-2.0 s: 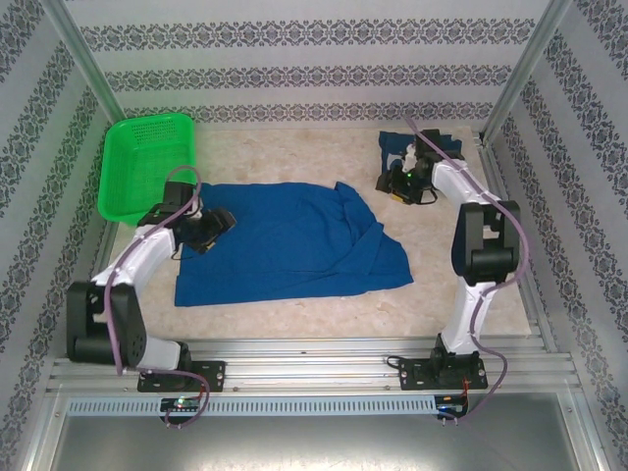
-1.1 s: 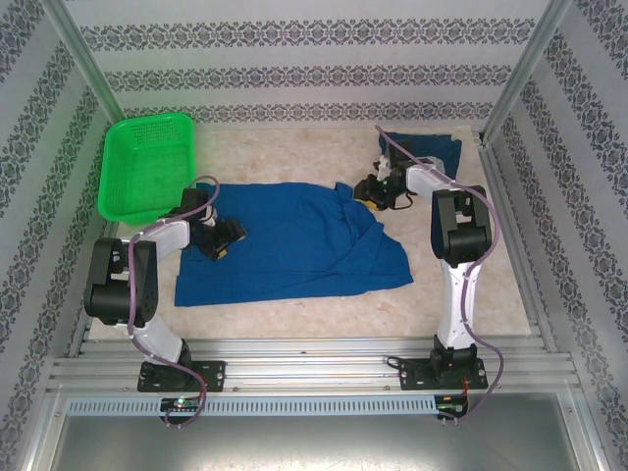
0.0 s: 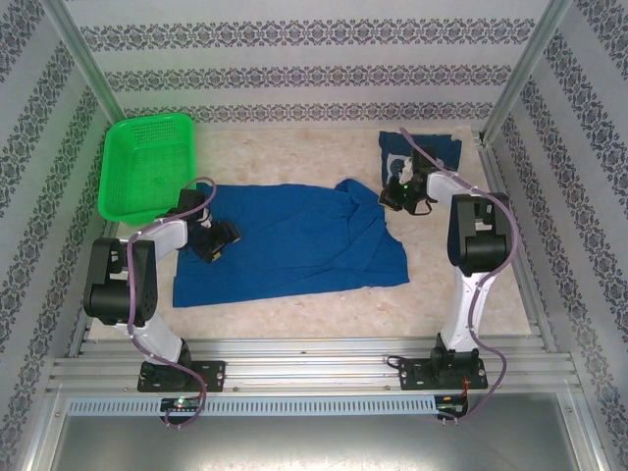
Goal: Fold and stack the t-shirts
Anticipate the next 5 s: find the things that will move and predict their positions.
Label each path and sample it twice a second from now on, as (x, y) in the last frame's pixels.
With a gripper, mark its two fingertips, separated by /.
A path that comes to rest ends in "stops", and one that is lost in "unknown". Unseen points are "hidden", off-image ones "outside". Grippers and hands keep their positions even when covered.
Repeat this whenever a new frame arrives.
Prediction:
robot's left gripper: (221, 253)/(236, 240) (216, 253)/(231, 240) (213, 249)/(232, 234) (206, 257)/(228, 237) (196, 283)/(218, 264) (192, 281)/(215, 260) (213, 228)/(243, 216) (211, 225)/(244, 219) (207, 224)/(241, 224) (207, 229)/(241, 230) (214, 251)/(245, 247)
robot's right gripper: (381, 202)/(382, 203) (395, 204)/(395, 204) (398, 182)/(409, 189) (383, 248)/(389, 254) (398, 266)/(403, 269) (394, 261)/(406, 267) (347, 260)/(359, 268) (346, 259)/(352, 263) (335, 228)/(336, 228) (322, 223)/(329, 226) (337, 233)/(354, 240)

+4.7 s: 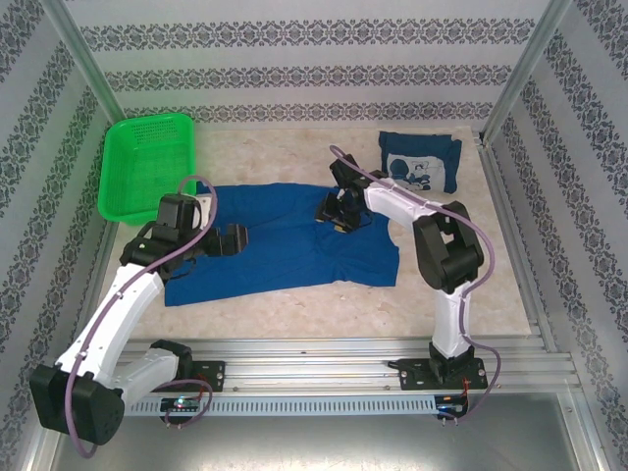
blue t-shirt: (279, 240) (284, 243) (289, 247) (294, 258) stops
robot's left gripper: (208, 236)/(242, 236) (215, 264)/(245, 258) (214, 285)/(243, 277) (213, 299)/(242, 290) (231, 241)/(264, 230) (260, 207)/(290, 203) (253, 215)/(283, 212) (237, 255)/(268, 251) (222, 281)/(254, 275) stops
robot's right gripper: (320, 220)/(335, 227) (350, 255)/(367, 262) (366, 272)/(382, 278) (372, 288)/(389, 295) (364, 233)/(391, 240) (354, 208)/(373, 205) (354, 209)/(369, 206) (362, 206)/(366, 206) (378, 197)/(379, 197) (399, 197)/(402, 199) (384, 173)/(398, 177)

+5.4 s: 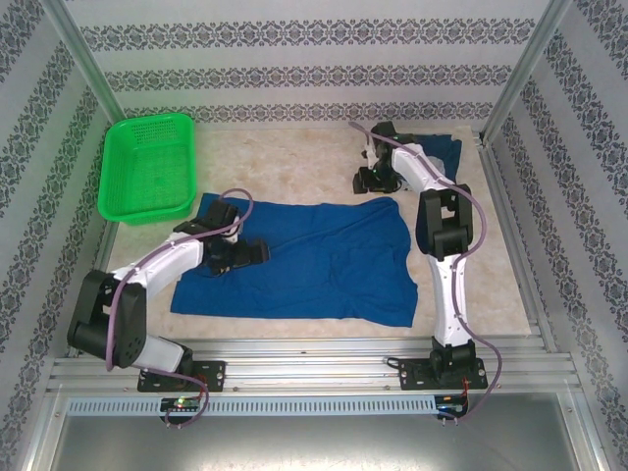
robot's left gripper: (233, 266)/(263, 258) (233, 228)/(265, 221) (228, 228)/(260, 220) (226, 229)/(258, 221) (226, 237)/(257, 229) (226, 239)/(258, 231) (226, 239)/(257, 231) (224, 245)/(256, 237) (224, 250)/(255, 242) (223, 254)/(255, 246) (223, 256)/(255, 248)
robot's right gripper: (360, 192)/(376, 192) (368, 203)/(383, 202) (377, 204)/(377, 204) (367, 200)/(367, 200) (359, 262)/(364, 261) (362, 209)/(379, 213) (357, 219)/(370, 223) (357, 221)/(359, 221) (363, 190)/(363, 190) (374, 176)/(375, 177) (343, 227)/(345, 227)

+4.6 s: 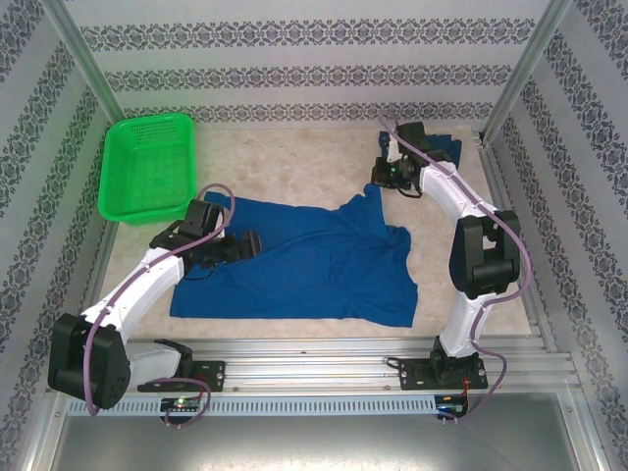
robot's left gripper: (223, 255)/(255, 247) (223, 256)/(255, 247) (223, 255)/(255, 247) (222, 255)/(253, 246) (221, 254)/(253, 245) (217, 253)/(249, 243) (196, 205)/(229, 194) (207, 195)/(231, 191) (205, 191)/(228, 188) (204, 192)/(225, 189) (203, 192)/(220, 190)
robot's right gripper: (374, 178)/(375, 178) (339, 235)/(344, 234) (336, 230)/(350, 227) (338, 249)/(349, 239) (339, 243)/(349, 232) (345, 243)/(351, 235) (355, 223)/(356, 222) (369, 222)/(369, 222) (393, 219)/(394, 219) (406, 216)/(406, 216) (408, 222)/(409, 221)

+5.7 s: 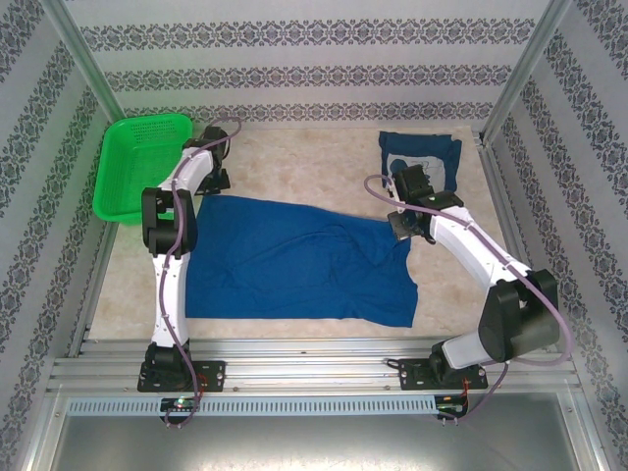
blue t-shirt: (294, 264) (294, 258) (294, 255) (294, 253) (294, 248) (293, 247) (293, 249) (295, 264) (296, 270) stops
robot's left gripper: (209, 194)/(209, 194) (204, 172)/(204, 172) (203, 171)/(204, 171) (205, 171)/(205, 171) (198, 161)/(198, 161) (199, 166)/(199, 166) (195, 173)/(195, 173) (190, 201)/(190, 201) (193, 190)/(193, 190) (195, 220)/(195, 220) (190, 241)/(190, 241)
robot's right gripper: (407, 224)/(408, 224) (410, 205)/(410, 205) (406, 186)/(406, 186) (405, 166)/(405, 166) (392, 154)/(393, 154) (376, 141)/(377, 141) (373, 149)/(374, 148) (391, 200)/(392, 200) (395, 213)/(396, 213) (400, 228)/(401, 228) (398, 252)/(399, 252)

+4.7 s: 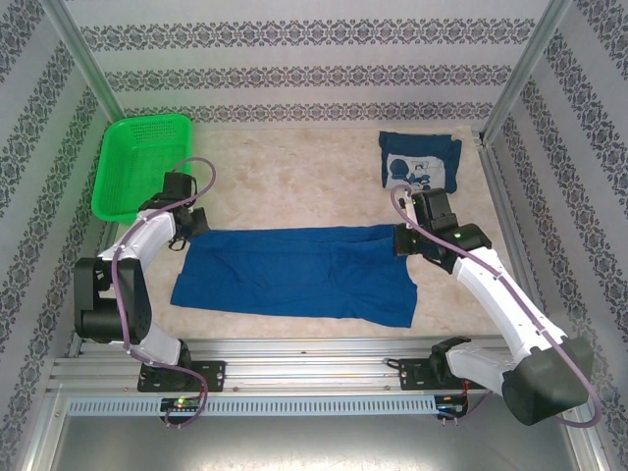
robot's left gripper: (193, 229)/(193, 229) (189, 244)/(189, 244) (187, 249)/(187, 249) (184, 255)/(184, 254) (174, 257)/(191, 252) (189, 246)/(211, 238) (225, 224)/(252, 221) (213, 212)/(245, 213) (198, 229)/(233, 229) (196, 243)/(229, 241) (200, 253)/(232, 250)
robot's right gripper: (400, 236)/(400, 236) (399, 258)/(400, 258) (403, 269)/(404, 269) (416, 287)/(417, 287) (408, 298)/(409, 298) (395, 293)/(416, 299) (358, 250)/(375, 254) (358, 251)/(366, 253) (350, 256)/(350, 256) (356, 270)/(358, 270) (357, 231)/(371, 235)

